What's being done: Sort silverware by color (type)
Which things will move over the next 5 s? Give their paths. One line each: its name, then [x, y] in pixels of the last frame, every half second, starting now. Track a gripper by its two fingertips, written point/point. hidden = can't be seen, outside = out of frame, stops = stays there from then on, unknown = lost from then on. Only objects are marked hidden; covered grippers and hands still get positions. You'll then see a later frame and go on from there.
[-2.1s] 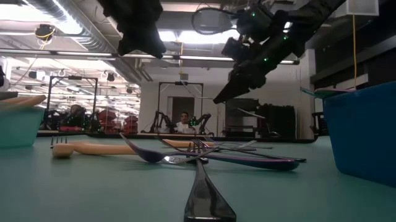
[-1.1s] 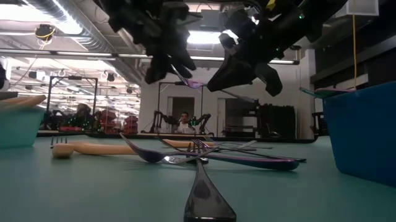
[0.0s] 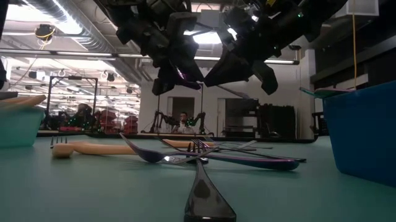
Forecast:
iridescent purple fork: [210, 85] [210, 85] [210, 86] [208, 87] [205, 89] [205, 79] [209, 61] hidden hidden hidden hidden
robot's left gripper: [199, 88]/[202, 81] [201, 87]/[202, 84] [202, 84]/[202, 84] [202, 85]/[202, 85] [203, 88]/[203, 88] [204, 90]/[204, 90] [221, 65]/[221, 65] [233, 38]/[233, 38] outside outside outside
robot's right gripper: [207, 84]/[207, 84] [207, 84]/[207, 84] [207, 84]/[207, 84] [208, 86]/[205, 81] [209, 87]/[206, 81] [211, 60]/[210, 57] [250, 16]/[250, 17] [279, 4]/[280, 9] outside outside outside

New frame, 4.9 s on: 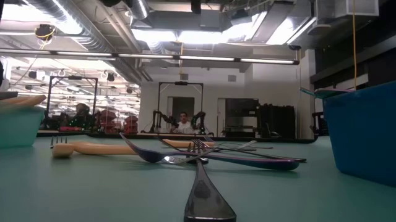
iridescent purple fork: hidden hidden hidden hidden hidden [254, 15] [284, 23] [313, 32] [338, 35] [355, 28] [372, 22]
robot's left gripper: outside outside outside outside [237, 26]/[240, 22] [222, 59]/[224, 56] [220, 62]/[222, 59] stops

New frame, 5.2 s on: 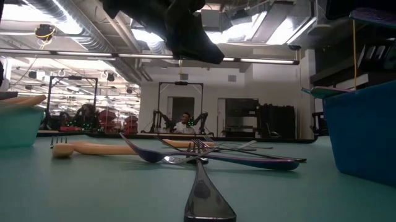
iridescent purple fork: [379, 20] [364, 55] [346, 99] stops
robot's left gripper: [220, 62]/[222, 59] [220, 62]/[222, 59] [220, 62]/[222, 59] [220, 62]/[222, 59] [220, 62]/[222, 59] [220, 62]/[222, 59] [220, 62]/[222, 59] [221, 63]/[223, 60] [217, 118]/[219, 118] [202, 133]/[205, 133] [196, 155]/[199, 156]

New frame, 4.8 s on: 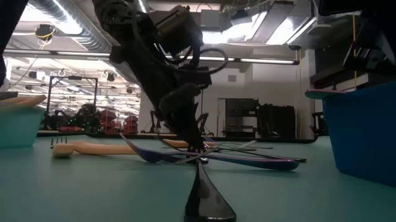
silver metal fork: [203, 148] [203, 148] [207, 149] [227, 127] [251, 85] [259, 58] [264, 40] [265, 35] [266, 32] [268, 30] [269, 26]
robot's left gripper: [198, 147]/[201, 148] [196, 156]/[197, 157] [197, 156]/[197, 156] [227, 130]/[227, 129] [252, 85]/[253, 85] [261, 54]/[262, 54] [265, 38]/[265, 38] [267, 33]/[268, 32] [269, 31]/[269, 31] [271, 29]/[271, 28] [272, 25]/[273, 24]
robot's right gripper: outside outside outside outside [332, 29]/[326, 39] [302, 12]/[304, 18] [293, 22]/[298, 27] [286, 20]/[291, 25] [282, 11]/[287, 17] [282, 10]/[287, 16] [280, 8]/[285, 16]

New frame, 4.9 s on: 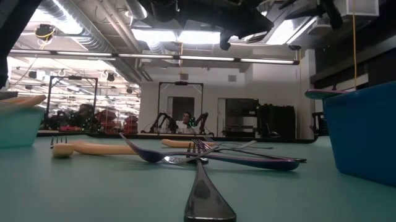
silver metal fork: [269, 27] [271, 23] [272, 22] [271, 27] hidden hidden hidden [362, 152] stops
robot's left gripper: [272, 25]/[272, 25] [277, 19]/[278, 19] [280, 18]/[280, 17] [278, 22]/[279, 22] [277, 26]/[280, 23] [271, 53]/[275, 49] [255, 78]/[259, 76] [235, 78]/[237, 76] [202, 76]/[202, 75] [174, 50]/[173, 48] [158, 76]/[158, 73]
robot's right gripper: [280, 8]/[285, 16] [282, 8]/[287, 17] [282, 8]/[287, 17] [283, 12]/[283, 12] [282, 12]/[282, 12] [282, 13]/[282, 13] [285, 19]/[285, 19] [284, 12]/[287, 23] [282, 17]/[285, 31] [292, 44]/[297, 58] [308, 59]/[320, 72]

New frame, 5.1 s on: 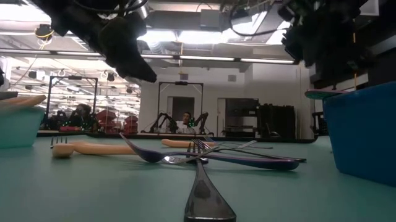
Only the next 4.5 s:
silver metal fork: [362, 152] [362, 152] [362, 152] [362, 152] [355, 152] [334, 153] [335, 138] [340, 106] [342, 88] [366, 81]
robot's right gripper: [308, 67]/[322, 79] [330, 110]/[346, 115] [339, 148]/[356, 148] [336, 161]/[352, 159] [336, 161]/[345, 161] [332, 161]/[333, 161] [327, 153]/[327, 153] [339, 116]/[339, 116] [363, 85]/[363, 85] outside

